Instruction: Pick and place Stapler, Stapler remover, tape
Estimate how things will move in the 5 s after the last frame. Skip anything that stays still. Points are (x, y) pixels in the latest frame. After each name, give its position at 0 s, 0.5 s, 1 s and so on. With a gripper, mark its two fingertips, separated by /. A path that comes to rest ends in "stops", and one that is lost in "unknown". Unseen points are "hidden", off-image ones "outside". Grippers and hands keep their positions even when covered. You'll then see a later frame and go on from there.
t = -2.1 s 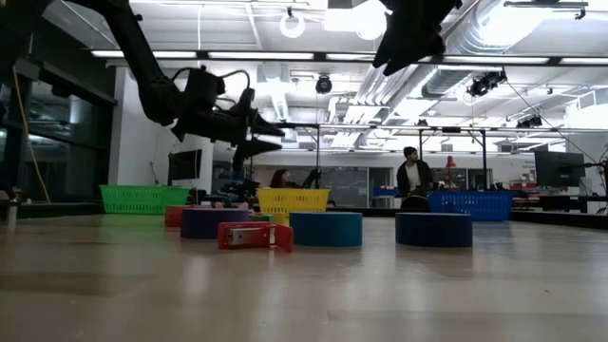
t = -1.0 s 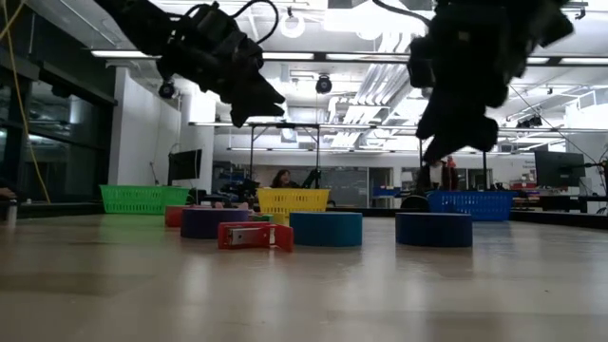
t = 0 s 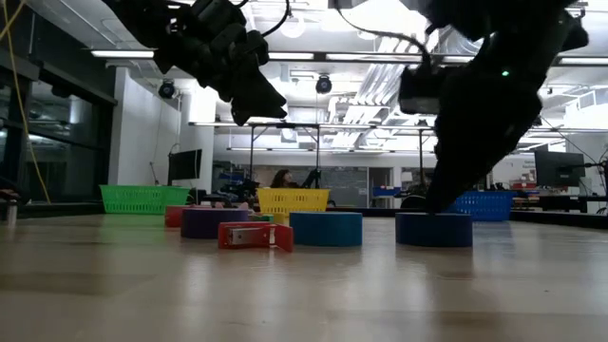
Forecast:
dark blue tape roll: (434, 230) (456, 211) (474, 229) (408, 156) (345, 80) (318, 43) (316, 38) (316, 36) (314, 30) (316, 32) (318, 36)
robot's left gripper: (285, 116)/(285, 105) (284, 118)/(283, 107) (284, 118)/(283, 107) (284, 117)/(283, 105) (301, 75)/(297, 61) (307, 44)/(300, 28) (308, 44)/(301, 28) (309, 36)/(303, 21) (312, 38)/(300, 13) stops
robot's right gripper: (428, 213)/(428, 215) (457, 235)/(462, 232) (472, 236)/(475, 236) (420, 188)/(422, 189) (334, 79)/(335, 80) (317, 52)/(318, 53) (314, 49)/(315, 50) (314, 46)/(315, 47) (313, 42)/(314, 43) (315, 43)/(316, 44) (321, 47)/(322, 48)

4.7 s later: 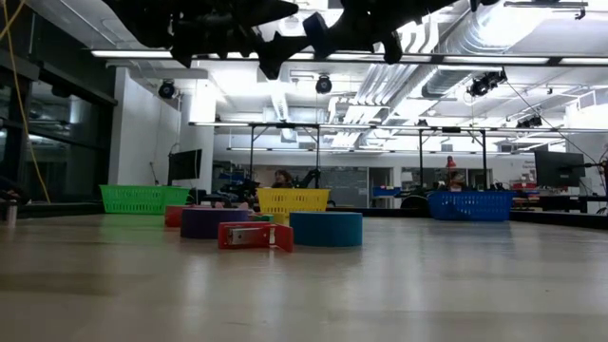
dark blue tape roll: (318, 34) (318, 37) (309, 37) (307, 44) (305, 50) (286, 111) (276, 154) (284, 173) (278, 175) stops
robot's left gripper: (312, 40)/(298, 10) (313, 33)/(300, 3) (314, 31)/(301, 1) (311, 27)/(307, 14) (310, 33)/(309, 30) (288, 114)/(289, 112) (284, 157)/(286, 155) (295, 168)/(298, 165) (283, 170)/(285, 168) (282, 174)/(284, 171) (280, 179)/(285, 171)
robot's right gripper: (320, 44)/(321, 44) (320, 47)/(321, 48) (310, 46)/(311, 47) (311, 48)/(312, 49) (314, 43)/(319, 48) (366, 56)/(371, 60) (392, 64)/(397, 66) (396, 73)/(400, 75) (400, 82)/(403, 84) stops

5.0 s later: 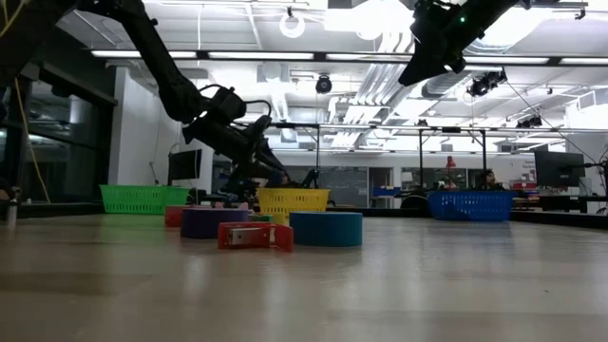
robot's left gripper: (280, 179)/(285, 171) (281, 179)/(289, 163) (289, 173)/(299, 157) (283, 179)/(296, 166) (280, 183)/(294, 171) (281, 173)/(294, 162) (235, 172)/(245, 165) (210, 171)/(216, 172) (186, 187)/(191, 189) (179, 199)/(185, 201) (177, 213)/(182, 215)
robot's right gripper: (400, 83)/(403, 85) (400, 83)/(403, 84) (400, 83)/(403, 84) (401, 84)/(403, 85) (404, 88)/(407, 89) (405, 89)/(408, 90) (408, 93)/(411, 93) stops

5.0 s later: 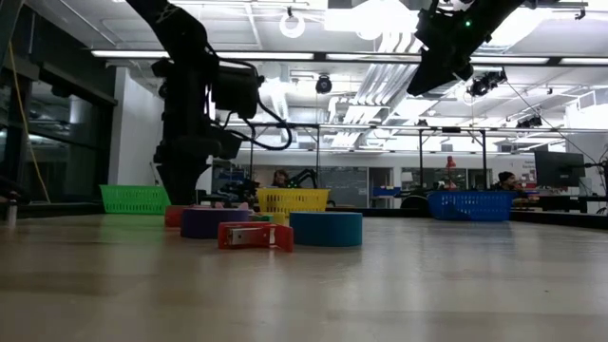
red tape roll: (187, 216) (218, 194) (249, 172) (264, 170) (275, 173) (287, 176) (292, 176) (295, 176) (296, 176) (299, 180) hidden
robot's left gripper: (177, 213)/(182, 215) (185, 215)/(186, 216) (243, 174)/(244, 175) (292, 134)/(291, 137) (295, 144)/(295, 146) (290, 170)/(290, 172) (293, 168)/(294, 171) stops

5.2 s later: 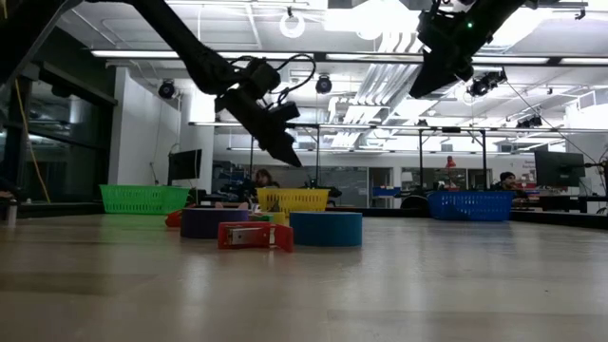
purple tape roll: (215, 223) (215, 223) (215, 223) (215, 223) (215, 223) (215, 223) (215, 223) (215, 223) (212, 222) (249, 169) (296, 130)
robot's left gripper: (295, 161)/(300, 166) (289, 153)/(290, 155) (283, 160)/(278, 160) (270, 159)/(257, 155) (257, 149)/(232, 144) (218, 185)/(187, 183) (215, 205)/(183, 204) (206, 224)/(174, 225) (200, 226)/(187, 227) (230, 183)/(226, 183) (299, 127)/(298, 127)
robot's right gripper: (411, 96)/(414, 97) (413, 98)/(416, 99) (418, 102)/(422, 104) (426, 108)/(429, 109) (426, 108)/(429, 110) (432, 109)/(435, 112) (444, 106)/(447, 109) (446, 100)/(450, 103) stops

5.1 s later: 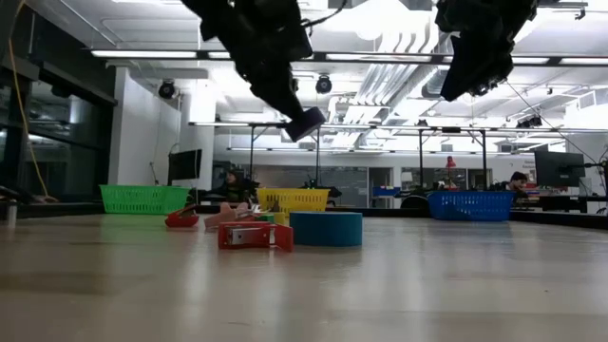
purple tape roll: (305, 123) (304, 119) (297, 131) (294, 155) (292, 173) (290, 182) (290, 186) (288, 189) stops
robot's left gripper: (305, 124)/(304, 124) (308, 111)/(309, 110) (295, 128)/(296, 126) (301, 153)/(302, 151) (294, 173)/(295, 171) (294, 176)/(296, 174) (292, 182)/(296, 177) (288, 186)/(297, 174) (286, 184)/(295, 168) stops

